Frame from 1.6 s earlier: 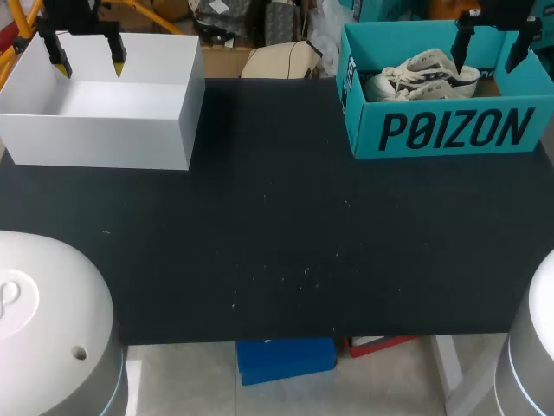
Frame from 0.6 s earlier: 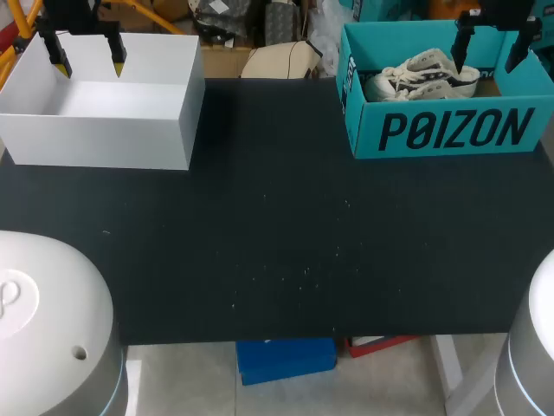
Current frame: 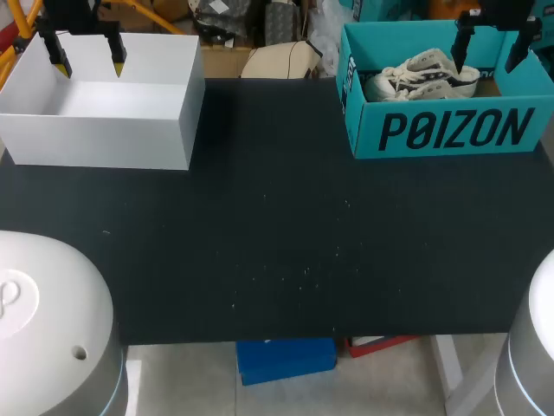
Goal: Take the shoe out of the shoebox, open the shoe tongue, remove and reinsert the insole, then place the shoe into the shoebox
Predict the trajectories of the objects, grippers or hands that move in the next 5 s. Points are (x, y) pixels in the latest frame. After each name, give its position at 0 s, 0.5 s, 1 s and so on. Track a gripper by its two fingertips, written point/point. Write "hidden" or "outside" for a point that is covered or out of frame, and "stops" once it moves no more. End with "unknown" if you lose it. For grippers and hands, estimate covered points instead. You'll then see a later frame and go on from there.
robot's right gripper: (460, 71)/(504, 71) (460, 71)/(504, 71) (459, 67)/(495, 55) (466, 75)/(484, 51) (474, 81)/(471, 52) (454, 67)/(452, 52) (443, 74)/(440, 63) (442, 84)/(439, 77) (436, 101)/(434, 95) (427, 113)/(424, 108) (430, 101)/(430, 101)

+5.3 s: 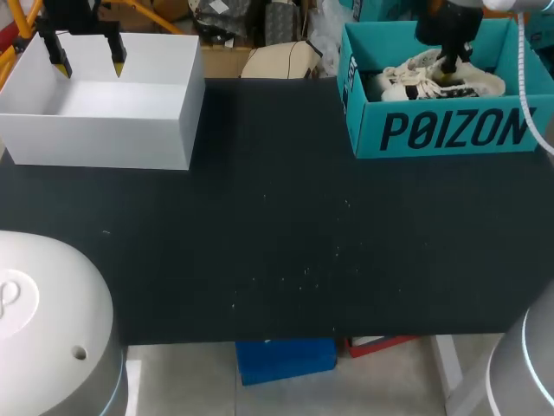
black and white canvas sneaker: (443, 88) (463, 61) (426, 54) (349, 124) (293, 189) (270, 223) (267, 227) stops
robot's right gripper: (440, 81)/(440, 81) (460, 50)/(460, 49) (425, 40)/(425, 39) (344, 114)/(344, 113) (289, 177)/(289, 177) (268, 209)/(268, 208) (264, 199)/(264, 183) (279, 193)/(275, 154) (328, 187)/(317, 151) (336, 190)/(325, 153) (337, 191)/(326, 154)

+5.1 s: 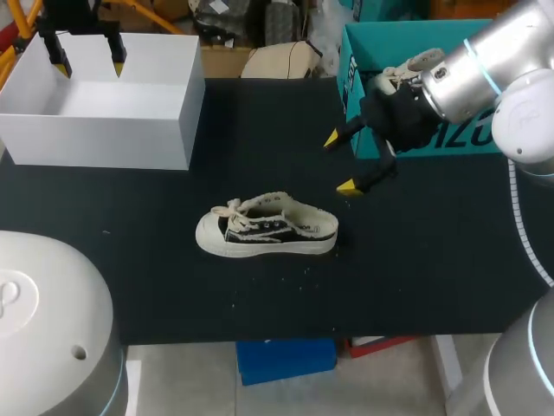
robot's left gripper: (71, 74)/(116, 74) (71, 74)/(116, 74) (71, 74)/(116, 74) (71, 74)/(116, 74) (71, 74)/(116, 74) (71, 74)/(116, 74) (71, 74)/(116, 74) (71, 74)/(116, 74) (71, 74)/(116, 74) (94, 70)/(141, 73) (142, 98)/(191, 101)
robot's right gripper: (337, 191)/(326, 153) (336, 200)/(327, 163) (330, 220)/(325, 184) (324, 235)/(322, 200) (320, 245)/(318, 209) (316, 248)/(316, 214) (311, 249)/(312, 214) (307, 250)/(307, 217) (307, 251)/(307, 221) stops

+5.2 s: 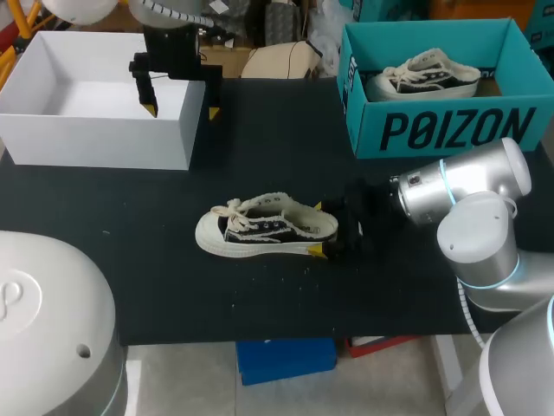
robot's left gripper: (158, 113)/(207, 116) (159, 119)/(208, 121) (194, 131)/(241, 130) (230, 163)/(277, 167) (247, 194)/(292, 204) (250, 202)/(291, 216) (244, 207)/(282, 225) (261, 214)/(269, 218) (269, 211)/(270, 211) (253, 191)/(254, 191) (231, 195)/(236, 196)

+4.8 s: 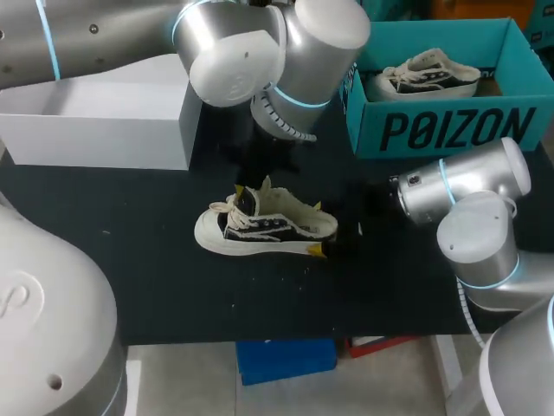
robot's left gripper: (241, 190)/(241, 191) (206, 192)/(230, 197) (178, 197)/(217, 204) (190, 204)/(207, 207) (191, 214)/(192, 214) (214, 194)/(214, 194) (243, 180)/(243, 180) (265, 180)/(265, 180) (267, 179)/(267, 179) (271, 190)/(271, 190) (272, 204)/(272, 204)

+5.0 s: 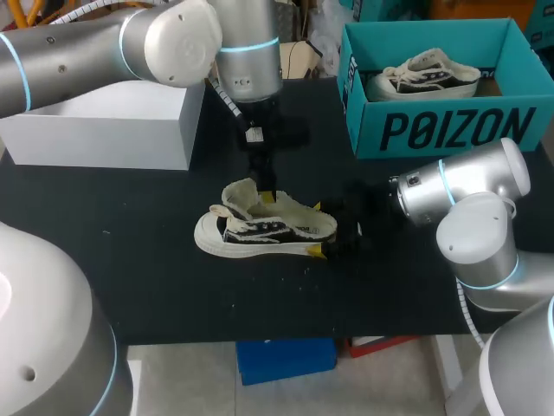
robot's left gripper: (272, 204)/(272, 204) (273, 211)/(273, 211) (278, 225)/(278, 225) (281, 238)/(281, 238) (283, 244)/(283, 244) (284, 246)/(284, 246) (286, 240)/(284, 247) (281, 237)/(281, 245) (276, 237)/(276, 244) (273, 224)/(273, 236) (271, 224)/(271, 234)

